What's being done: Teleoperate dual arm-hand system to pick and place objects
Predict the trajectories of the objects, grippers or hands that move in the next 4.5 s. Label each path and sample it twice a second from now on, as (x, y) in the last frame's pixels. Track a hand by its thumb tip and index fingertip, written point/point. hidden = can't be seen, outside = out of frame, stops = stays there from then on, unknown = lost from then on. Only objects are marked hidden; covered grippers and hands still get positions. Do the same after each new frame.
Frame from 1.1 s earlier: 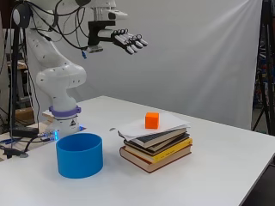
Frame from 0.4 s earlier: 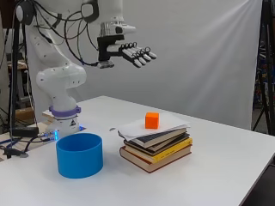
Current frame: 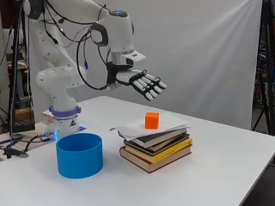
orange cube: (152, 121) (152, 121) (152, 122) (156, 105) (121, 93) (99, 100) (87, 120) (83, 140) (83, 152) (83, 152)
white five-fingered robot hand: (155, 88)/(166, 87) (156, 101)/(166, 100) (162, 115)/(174, 116) (160, 106)/(165, 105) (126, 93)/(131, 94) (107, 99)/(109, 103) (98, 118)/(96, 124) (100, 120)/(96, 130) (112, 95)/(113, 100) (130, 59)/(138, 52)

